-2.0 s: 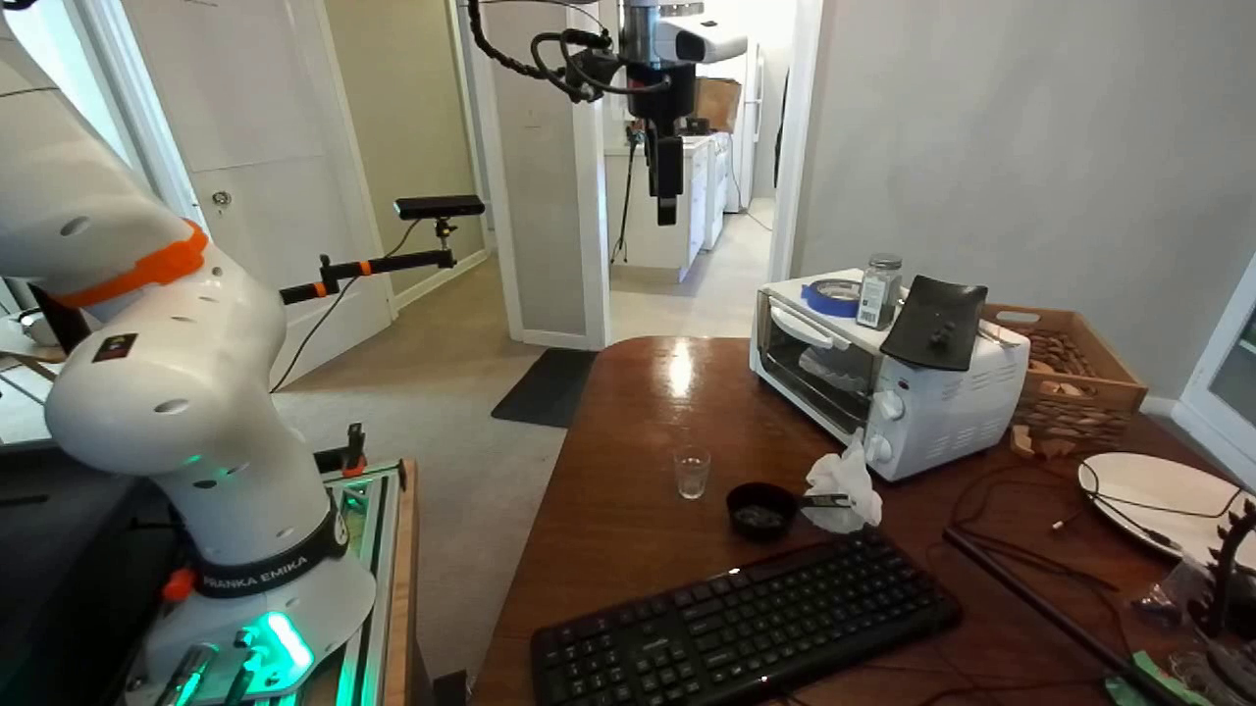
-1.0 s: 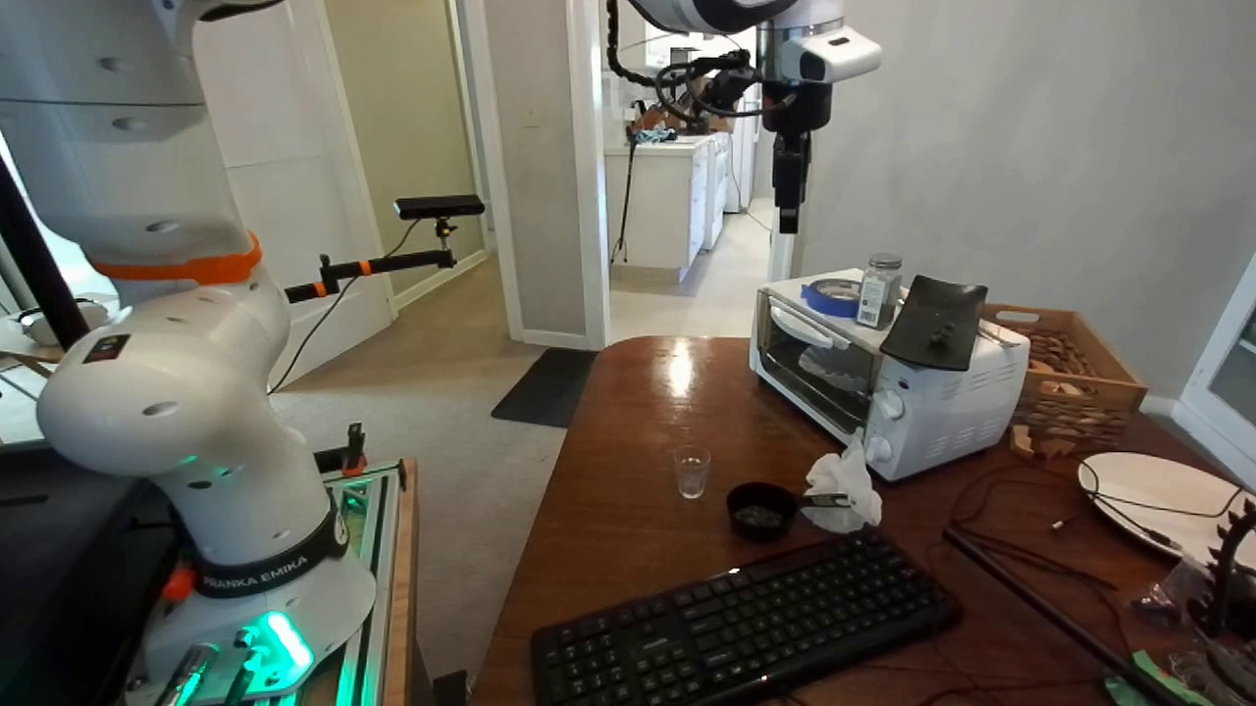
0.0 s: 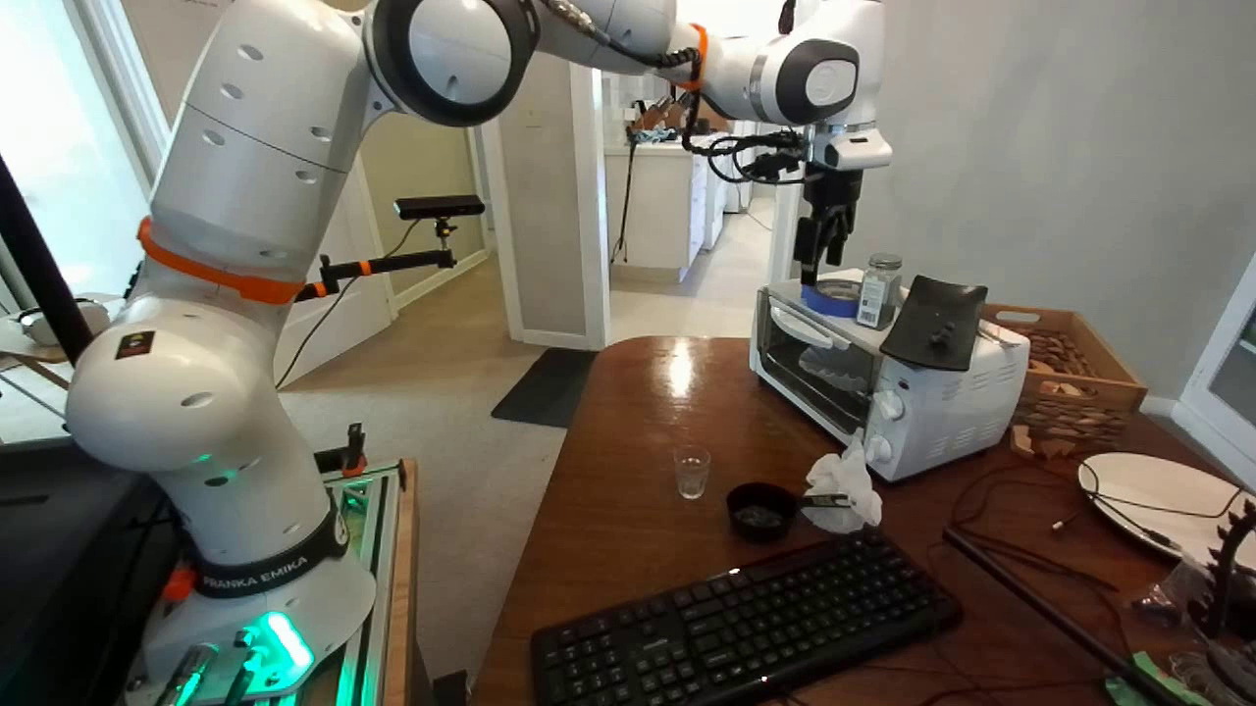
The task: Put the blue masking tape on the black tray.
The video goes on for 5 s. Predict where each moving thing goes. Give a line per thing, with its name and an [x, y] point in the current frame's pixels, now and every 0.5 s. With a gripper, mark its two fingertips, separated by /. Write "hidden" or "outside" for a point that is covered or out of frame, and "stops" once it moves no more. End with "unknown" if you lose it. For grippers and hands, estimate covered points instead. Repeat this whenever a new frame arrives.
blue masking tape roll: [836, 298] [836, 298] [834, 299] [833, 296] [837, 271] [852, 218] [886, 170] [942, 174] [997, 178] [1012, 208] [1013, 237]
gripper: [811, 285]/[833, 266] [820, 303]/[841, 286] [823, 312]/[833, 304] [826, 310]/[831, 306] [828, 283]/[832, 279] [842, 234]/[846, 229] [882, 171]/[887, 164] [976, 162]/[985, 154] [974, 200]/[984, 193] [979, 214]/[990, 207] [984, 255]/[995, 249]

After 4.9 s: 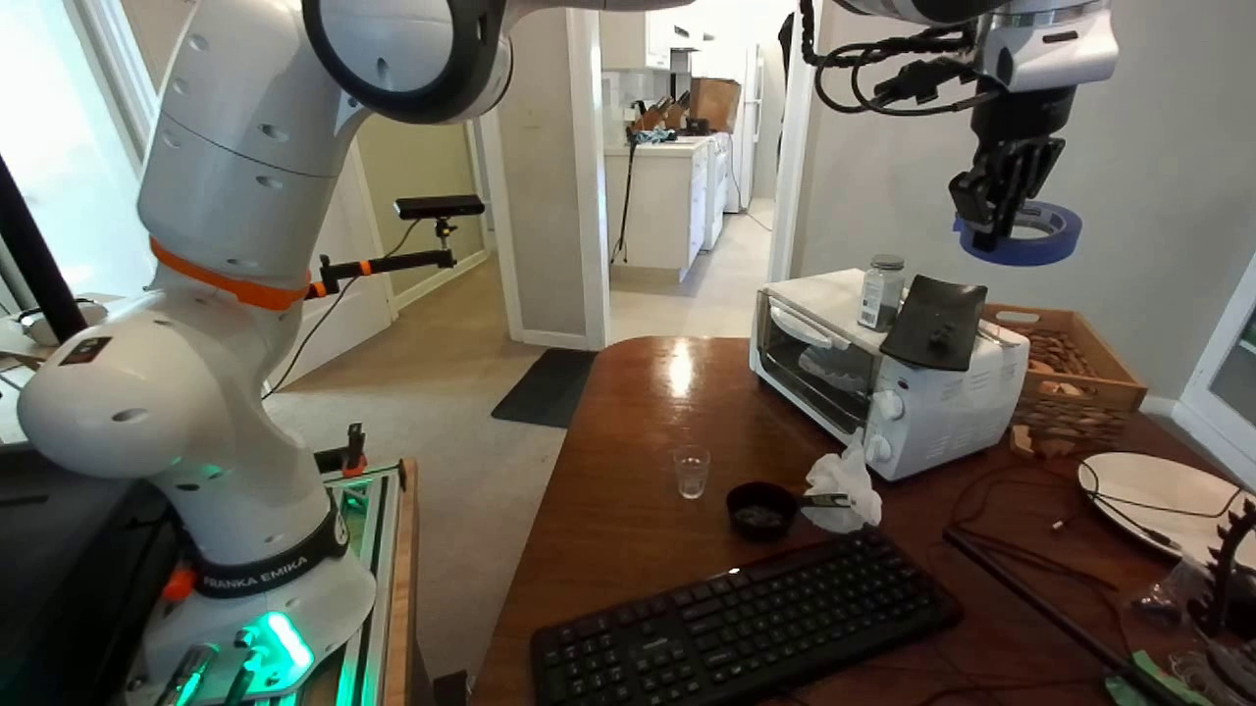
blue masking tape roll: [1018, 233] [997, 247] [971, 273] [960, 289] [949, 306] [940, 320] stops
gripper: [987, 251]/[998, 245] [970, 261]/[980, 256] [951, 284]/[960, 280] [931, 300]/[939, 296] [923, 320]/[931, 316] [921, 331]/[929, 328] [914, 327]/[943, 315] [953, 274]/[1005, 253] [978, 281]/[1052, 266] [954, 279]/[1032, 279] [1015, 289]/[1105, 278]

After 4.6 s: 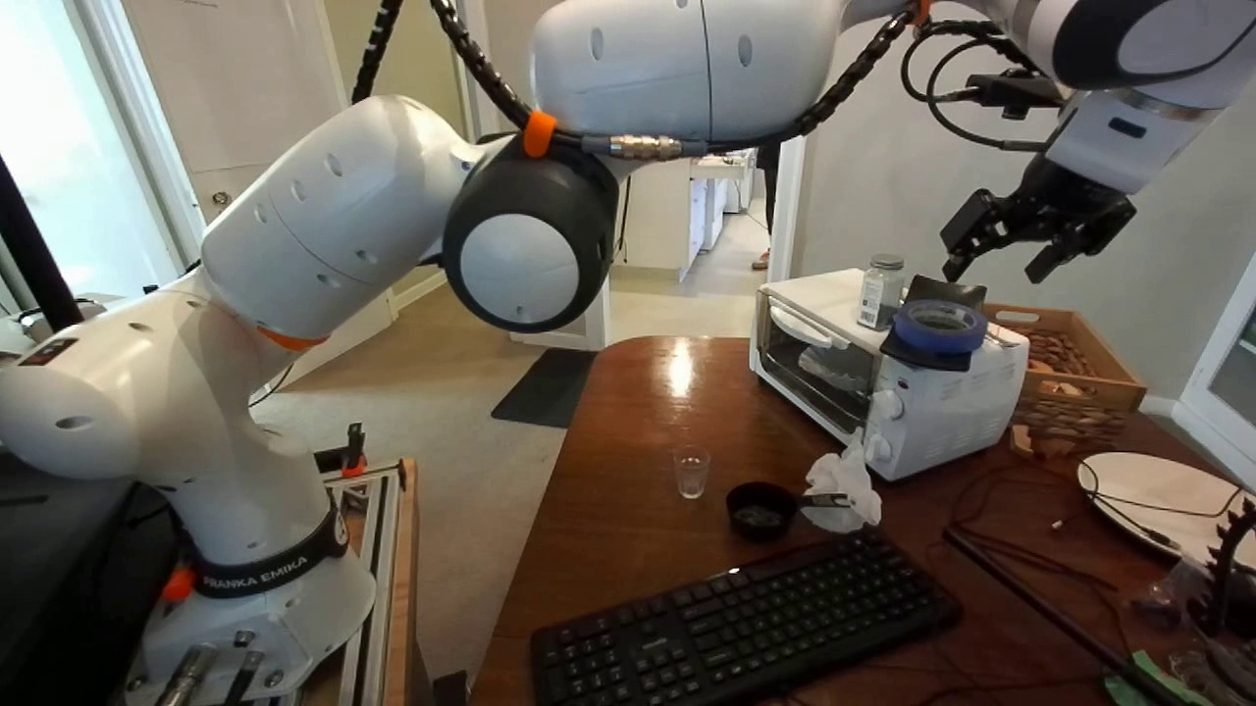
gripper: [952, 282]/[1030, 283] [1021, 286]/[1113, 273] [1042, 289]/[1136, 272] [1003, 281]/[1083, 265] [950, 274]/[1018, 262] [979, 286]/[1047, 270] [953, 272]/[1017, 257] [858, 222]/[918, 213] [805, 208]/[860, 203] [832, 198]/[873, 191] [904, 175]/[919, 161]

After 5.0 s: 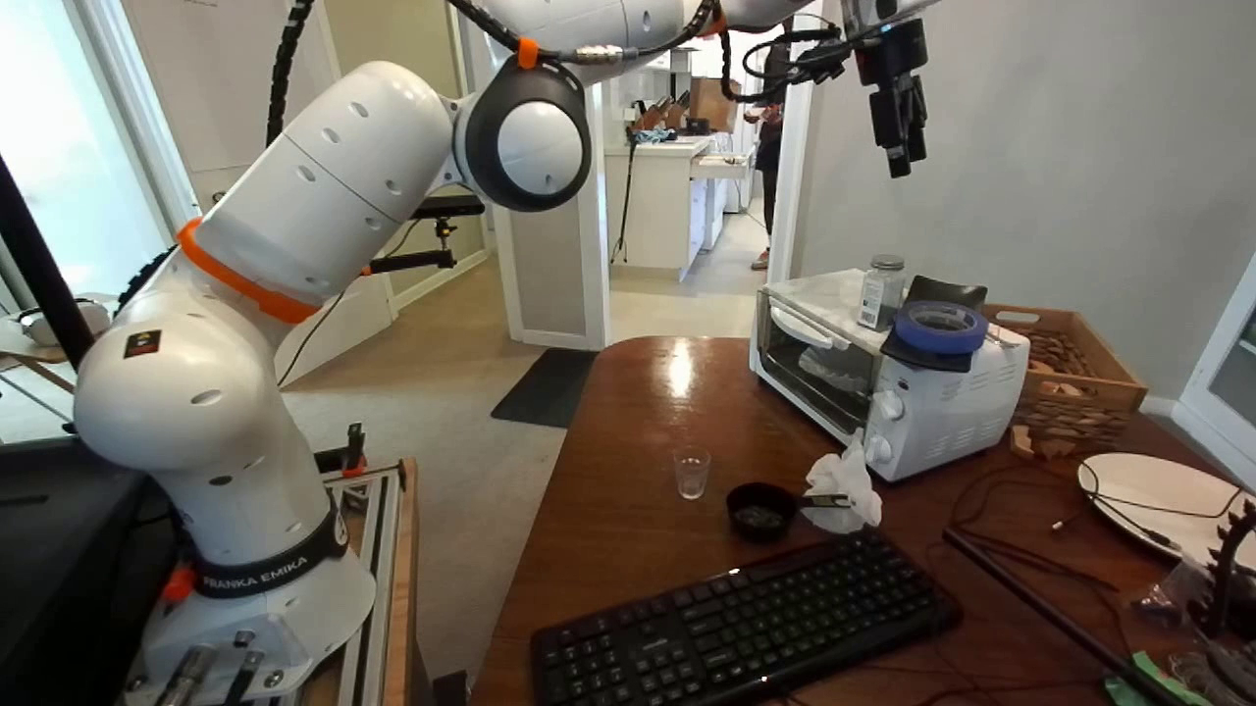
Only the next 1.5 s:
gripper: [904, 175]/[919, 161] [944, 167]/[948, 151] [959, 165]/[943, 154] [939, 173]/[902, 162]

